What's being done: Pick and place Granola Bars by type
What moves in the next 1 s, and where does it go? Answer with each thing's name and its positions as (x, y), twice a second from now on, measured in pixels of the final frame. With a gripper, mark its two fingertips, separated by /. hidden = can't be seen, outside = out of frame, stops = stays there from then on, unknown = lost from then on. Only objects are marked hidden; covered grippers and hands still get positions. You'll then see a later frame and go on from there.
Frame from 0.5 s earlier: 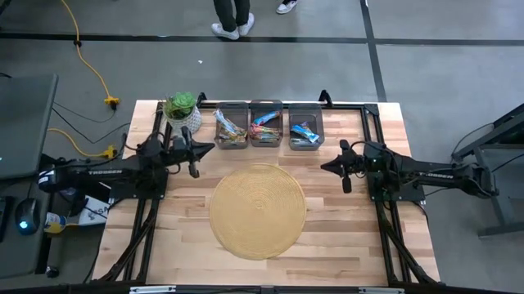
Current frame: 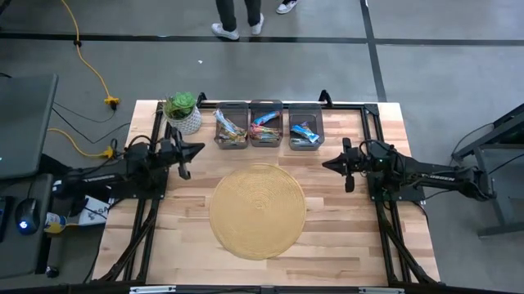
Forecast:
robot's left gripper: (204, 145)/(204, 145) (206, 162)/(206, 162) (206, 157)/(206, 157)

